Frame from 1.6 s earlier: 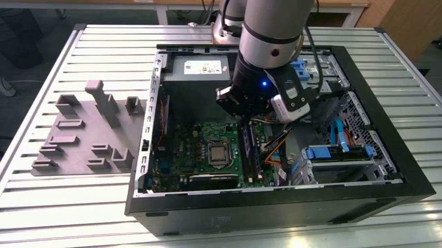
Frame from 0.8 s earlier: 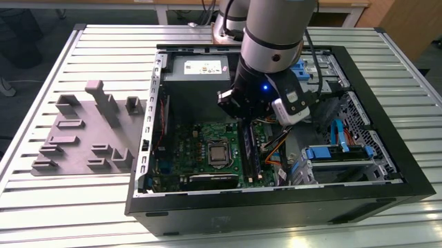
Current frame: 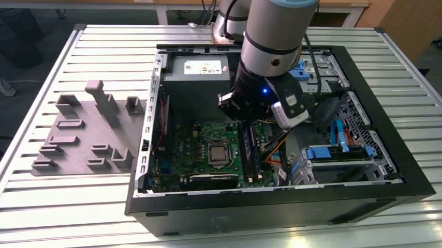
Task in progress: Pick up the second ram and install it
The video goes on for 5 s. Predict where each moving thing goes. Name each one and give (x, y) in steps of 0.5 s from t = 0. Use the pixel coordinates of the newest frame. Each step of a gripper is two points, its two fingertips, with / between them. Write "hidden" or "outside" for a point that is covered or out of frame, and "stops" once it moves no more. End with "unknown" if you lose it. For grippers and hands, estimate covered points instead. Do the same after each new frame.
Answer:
gripper: (244, 128)/(242, 128) (244, 128)/(242, 128) (244, 128)/(242, 128) (243, 129)/(242, 129) (243, 131)/(241, 131) (243, 133)/(241, 133) (243, 134)/(241, 134) (243, 135)/(241, 135) (243, 137)/(241, 137) stops

